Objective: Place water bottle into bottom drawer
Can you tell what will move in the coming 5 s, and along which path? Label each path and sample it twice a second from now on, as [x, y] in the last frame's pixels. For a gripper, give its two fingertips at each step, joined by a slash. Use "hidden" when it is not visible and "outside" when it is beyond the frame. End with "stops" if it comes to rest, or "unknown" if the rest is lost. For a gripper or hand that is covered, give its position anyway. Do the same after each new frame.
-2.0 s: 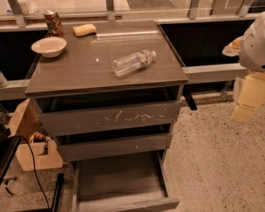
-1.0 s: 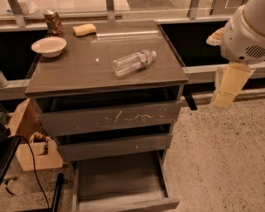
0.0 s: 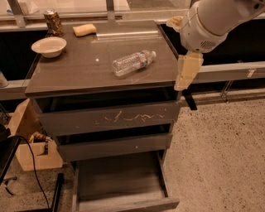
robot gripper with yellow fingers: [178, 89]/[167, 24] [174, 86]/[160, 21] [163, 77]/[143, 13] [154, 70]/[128, 15] [147, 68]/[117, 19] [147, 71]/[119, 25] [146, 76]/[122, 33] [147, 75]/[123, 33] [148, 74]/[124, 33] [148, 72]/[124, 33] [147, 72]/[123, 35]

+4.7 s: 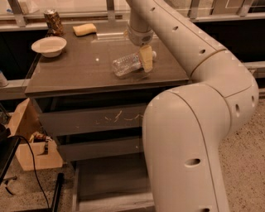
clear plastic water bottle: [134, 63] [134, 63] [134, 63] [134, 63] [133, 62] [133, 60] [132, 59] [132, 57] [134, 53] [141, 54] [143, 59]
robot gripper with yellow fingers: [148, 72]/[124, 34] [147, 73]/[122, 36] [146, 74]/[121, 39] [143, 74]/[121, 44] [139, 70]/[125, 53] [137, 67]/[128, 54] [135, 66]/[129, 55] [135, 64]/[129, 53] [138, 60]/[131, 49] [145, 61]/[137, 49] [147, 67]/[139, 53]

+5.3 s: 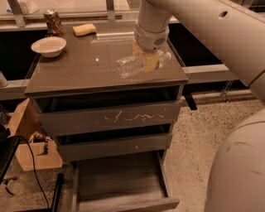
clear plastic water bottle: [143, 64] [147, 61] [151, 70] [152, 81] [148, 87] [145, 92] [147, 95] [150, 103] [150, 116] [149, 131] [142, 144]
robot gripper with yellow fingers: [147, 72]/[139, 57] [151, 70]/[141, 54] [155, 80]/[144, 62] [155, 92]/[144, 73] [149, 98]/[141, 79] [145, 103]/[139, 84] [145, 106]/[140, 87] [148, 114]/[144, 94] [149, 127]/[145, 107] [148, 142]/[144, 123] [142, 154]/[136, 137]

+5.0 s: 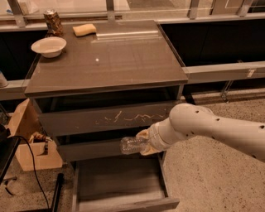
clear plastic water bottle: [142, 144] [141, 145] [139, 152] [139, 158] [140, 160] [140, 163] [142, 168] [138, 174] [133, 179] [132, 183] [133, 186]
robot gripper with yellow fingers: [142, 154]/[136, 137] [141, 155]/[135, 138] [140, 161]/[134, 144] [140, 167]/[135, 151] [141, 169]/[136, 154] [142, 171]/[137, 156] [143, 176]/[139, 161] [140, 182]/[135, 168] [135, 186]/[130, 174] [134, 190]/[130, 178] [135, 193]/[130, 180]

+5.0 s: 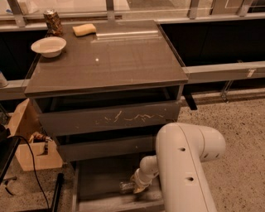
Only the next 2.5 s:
clear plastic water bottle: [133, 186] [135, 187] [136, 187] [137, 187] [138, 188] [139, 190]
robot gripper with yellow fingers: [135, 193]/[130, 180] [136, 193]/[132, 181] [136, 194]/[133, 181] [137, 194]/[134, 181] [138, 196]/[134, 181] [139, 197]/[134, 181]

